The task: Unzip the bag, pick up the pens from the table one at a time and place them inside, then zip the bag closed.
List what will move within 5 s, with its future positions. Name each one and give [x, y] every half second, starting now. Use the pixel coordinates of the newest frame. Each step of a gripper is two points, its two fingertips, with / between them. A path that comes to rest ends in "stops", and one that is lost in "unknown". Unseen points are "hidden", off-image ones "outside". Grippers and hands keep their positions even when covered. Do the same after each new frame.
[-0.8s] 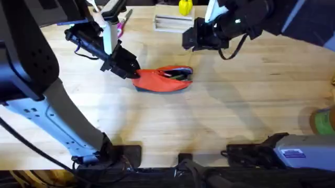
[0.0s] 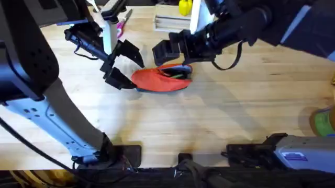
robot's left gripper: [144, 66]/[139, 84] [134, 63]/[129, 81] [117, 51]/[113, 70] [117, 52]/[113, 70] [117, 52]/[113, 70] [116, 52]/[113, 70] [116, 52]/[113, 70] [116, 52]/[113, 70] [116, 52]/[113, 69] [121, 58]/[115, 77] [121, 59]/[116, 79]
robot's right gripper: [159, 61]/[183, 61] [153, 71]/[174, 70] [145, 70]/[165, 70] [138, 72]/[157, 73] [136, 71]/[153, 72] [135, 70]/[153, 71] [134, 68]/[152, 69] [139, 68]/[162, 64] [131, 78]/[159, 77] [130, 76]/[156, 77] [138, 72]/[152, 72]

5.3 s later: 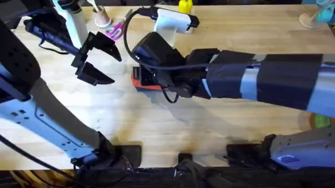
robot's left gripper: [121, 59]/[116, 79] [121, 59]/[116, 78] [123, 59]/[117, 78] [141, 62]/[136, 80] [143, 68]/[143, 71] [145, 69]/[145, 69] [145, 68]/[145, 68] [146, 69]/[146, 69] [145, 69]/[145, 69] [145, 61]/[143, 77] [145, 58]/[143, 75]
robot's right gripper: [143, 71]/[150, 71] [148, 70]/[148, 70] [146, 64]/[146, 64] [146, 60]/[146, 60] [149, 61]/[149, 61] [175, 55]/[175, 55] [198, 55]/[198, 55] [207, 65]/[207, 65] [202, 42]/[228, 48] [210, 36]/[238, 42] [210, 39]/[239, 40]

